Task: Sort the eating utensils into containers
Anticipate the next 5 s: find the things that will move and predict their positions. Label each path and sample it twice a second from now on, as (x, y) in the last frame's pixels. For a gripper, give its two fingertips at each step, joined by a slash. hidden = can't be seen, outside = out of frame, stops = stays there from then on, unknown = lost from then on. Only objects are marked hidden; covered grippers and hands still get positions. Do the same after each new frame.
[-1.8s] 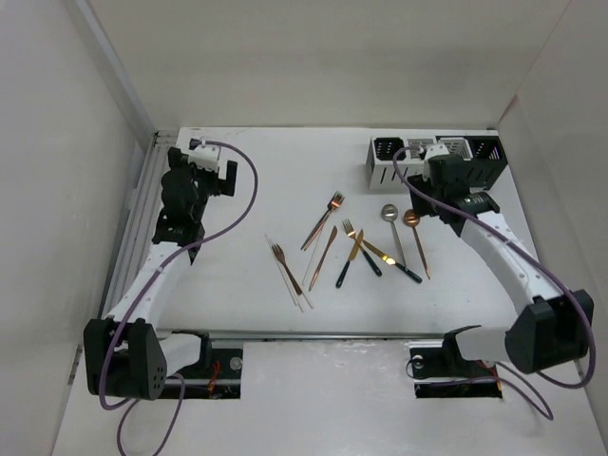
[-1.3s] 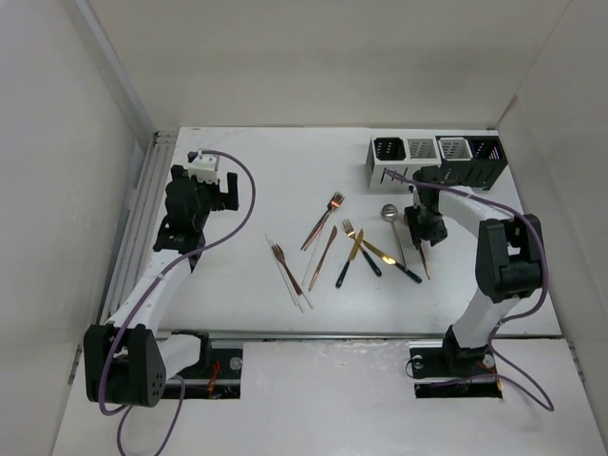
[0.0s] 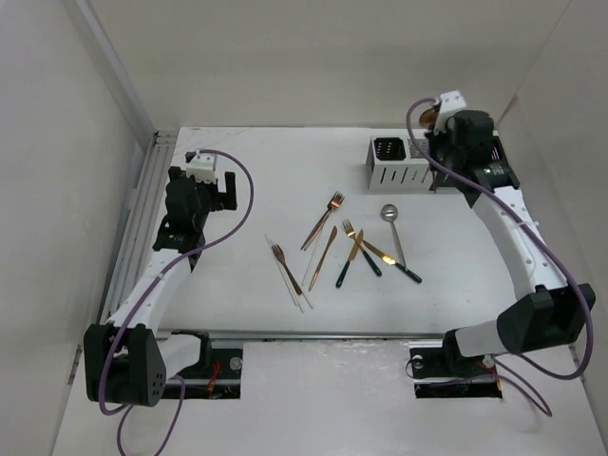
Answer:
copper spoon: (431, 148) (495, 106) (492, 111) (477, 138) (473, 141) stops
silver spoon: (394, 232) (394, 232) (394, 232) (394, 232) (394, 232) (394, 232) (391, 223) (386, 213) (409, 187) (448, 152) (486, 117)
robot's left gripper: (195, 180)/(232, 184) (199, 172)/(234, 176) (206, 165)/(239, 170) (207, 165)/(241, 173) (217, 169)/(250, 182) (219, 197)/(250, 209) (214, 197)/(246, 208) (212, 195)/(244, 206) (210, 195)/(242, 204) (213, 184)/(244, 191) (213, 181)/(243, 187)
robot's right gripper: (433, 150)/(433, 150) (494, 110)/(494, 110) (490, 113)/(490, 113) (474, 134)/(493, 135) (429, 128)/(463, 125) (401, 228)/(419, 225) (391, 234)/(400, 232) (389, 232)/(389, 232) (459, 99)/(459, 99) (493, 109)/(493, 109) (489, 113)/(493, 113)

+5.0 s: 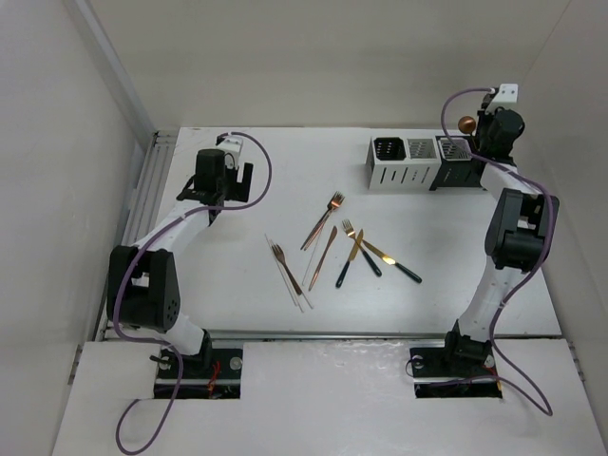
silver spoon: (487, 116) (494, 129) (498, 138) stops
gold knife with dark handle: (392, 261) (392, 261) (392, 261) (393, 261) (391, 257) (404, 184) (427, 102) (436, 104) (427, 139) (426, 145) (426, 145)
robot's left gripper: (213, 181)/(243, 187) (210, 182)/(242, 188) (215, 193)/(246, 198) (216, 194)/(249, 202) (212, 198)/(245, 206) (213, 200)/(246, 208) (215, 193)/(247, 201) (217, 186)/(249, 194) (217, 185)/(249, 193) (217, 184)/(249, 191) (218, 200)/(250, 206)
robot's right gripper: (486, 115)/(494, 115) (466, 110)/(502, 107) (389, 232)/(409, 210) (392, 274)/(406, 254) (400, 264)/(400, 264) (392, 188)/(392, 187) (443, 104)/(444, 103) (436, 108)/(437, 108) (416, 140)/(429, 140) (371, 151)/(395, 141) (358, 258)/(376, 248)

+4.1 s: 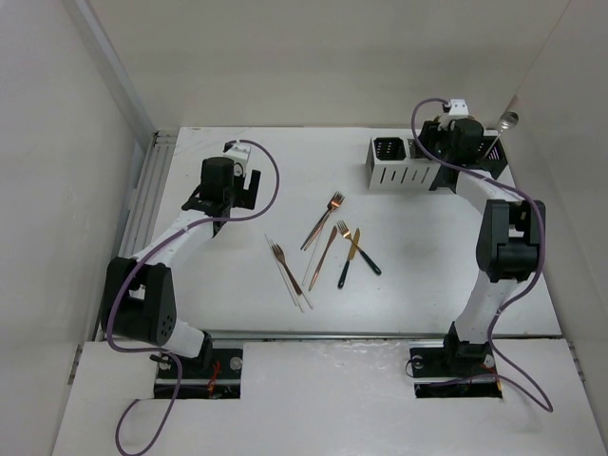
gold fork with dark handle: (359, 248) (359, 248) (359, 248) (361, 246) (369, 216) (378, 179) (387, 142) (382, 144) stops
gold knife with dark handle: (350, 258) (350, 258) (350, 258) (350, 258) (350, 258) (350, 258) (350, 258) (350, 258) (350, 258) (350, 258) (351, 232)
robot's left gripper: (217, 185)/(249, 193) (217, 185)/(249, 191) (218, 201)/(250, 206) (215, 205)/(248, 210) (212, 204)/(245, 210) (212, 207)/(245, 212) (213, 196)/(246, 202) (225, 186)/(252, 194) (233, 206)/(261, 207) (236, 214)/(264, 217) (237, 213)/(265, 216)
robot's right gripper: (414, 140)/(430, 140) (361, 165)/(383, 155) (359, 259)/(375, 251) (361, 252)/(361, 252) (400, 113)/(400, 113) (384, 123)/(384, 123) (383, 135)/(396, 133) (389, 125)/(415, 123) (345, 233)/(371, 231) (337, 270)/(355, 266) (357, 265)/(357, 265)

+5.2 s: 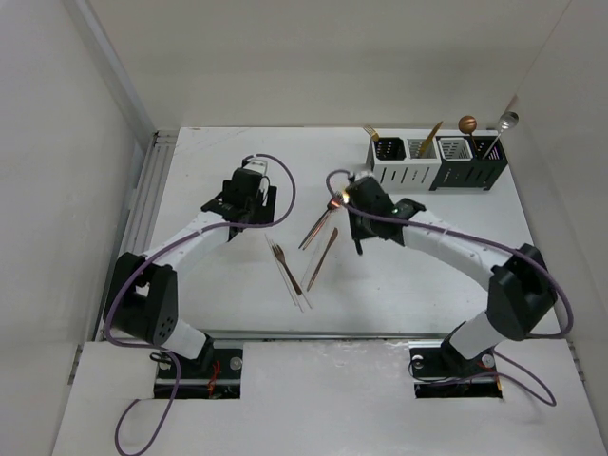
gold knife with dark handle: (351, 220) (390, 158) (422, 103) (422, 116) (423, 130) (424, 142) stops
robot's left gripper: (238, 211)/(266, 215) (234, 201)/(263, 205) (238, 191)/(265, 193) (241, 187)/(268, 190) (280, 188)/(301, 199) (324, 203)/(336, 215) (329, 199)/(337, 206) (331, 205)/(339, 212) stops
robot's right gripper: (356, 230)/(356, 230) (415, 107)/(415, 107) (419, 116)/(419, 116) (409, 143)/(423, 141) (422, 115)/(444, 111) (415, 139)/(434, 135) (429, 140)/(450, 134) (434, 146)/(457, 141) (439, 147)/(464, 141) (440, 149)/(466, 142) (440, 154)/(467, 147)

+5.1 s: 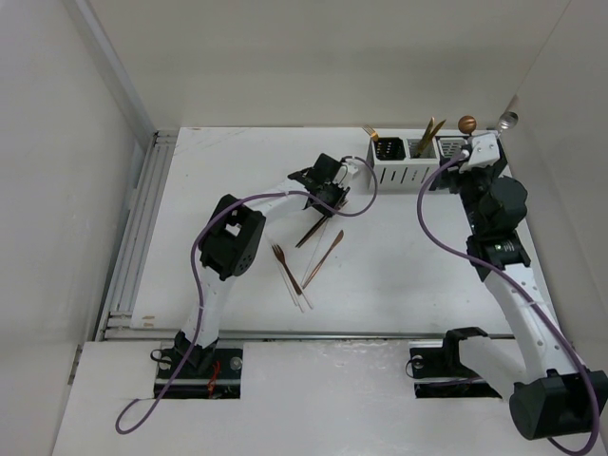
copper fork: (322, 219) (322, 222) (322, 222) (323, 222) (324, 221) (326, 219) (326, 206) (359, 115) (377, 110) (387, 122) (383, 135)
robot's left gripper: (331, 210)/(336, 213) (336, 213)/(344, 219) (336, 216)/(342, 221) (334, 214)/(340, 219) (339, 217)/(341, 219) (338, 211)/(339, 212) (336, 198)/(337, 199) (365, 102)/(367, 104) (394, 94)/(396, 96) (391, 112)/(394, 113) (368, 137)/(391, 152)
robot's right gripper: (441, 154)/(467, 147) (442, 155)/(469, 147) (444, 156)/(472, 148) (445, 157)/(473, 149) (446, 157)/(474, 149) (446, 157)/(475, 149) (447, 156)/(476, 149) (459, 143)/(489, 140) (457, 144)/(486, 141) (469, 133)/(500, 129) (469, 136)/(506, 130)

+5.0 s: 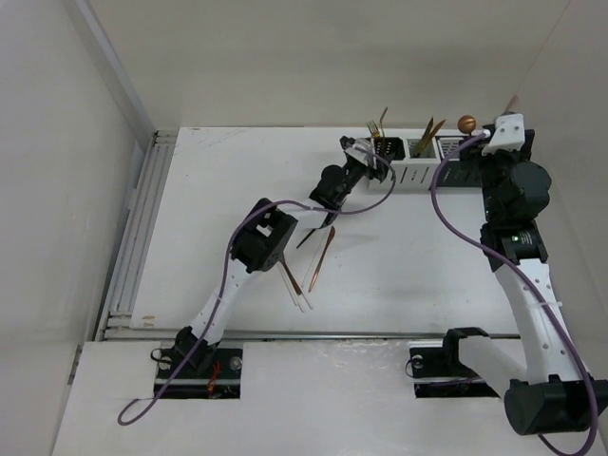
black fork: (323, 220) (323, 220) (323, 220) (321, 220) (319, 216) (318, 172) (368, 105) (392, 113) (395, 127) (398, 131) (400, 135)
robot's left gripper: (370, 137)/(392, 151) (338, 125)/(356, 146) (324, 206)/(335, 219) (317, 214)/(325, 223) (323, 218)/(324, 219) (310, 192)/(312, 193) (374, 80)/(376, 81) (391, 119)/(393, 121) (387, 130)/(397, 136) (366, 108)/(386, 124) (265, 110)/(297, 124)
robot's right gripper: (470, 135)/(506, 130) (455, 151)/(491, 143) (453, 159)/(490, 150) (456, 160)/(493, 151) (460, 160)/(498, 151) (462, 159)/(500, 152) (451, 156)/(486, 151) (459, 139)/(496, 133) (466, 144)/(510, 137) (443, 152)/(485, 145) (357, 217)/(382, 212)

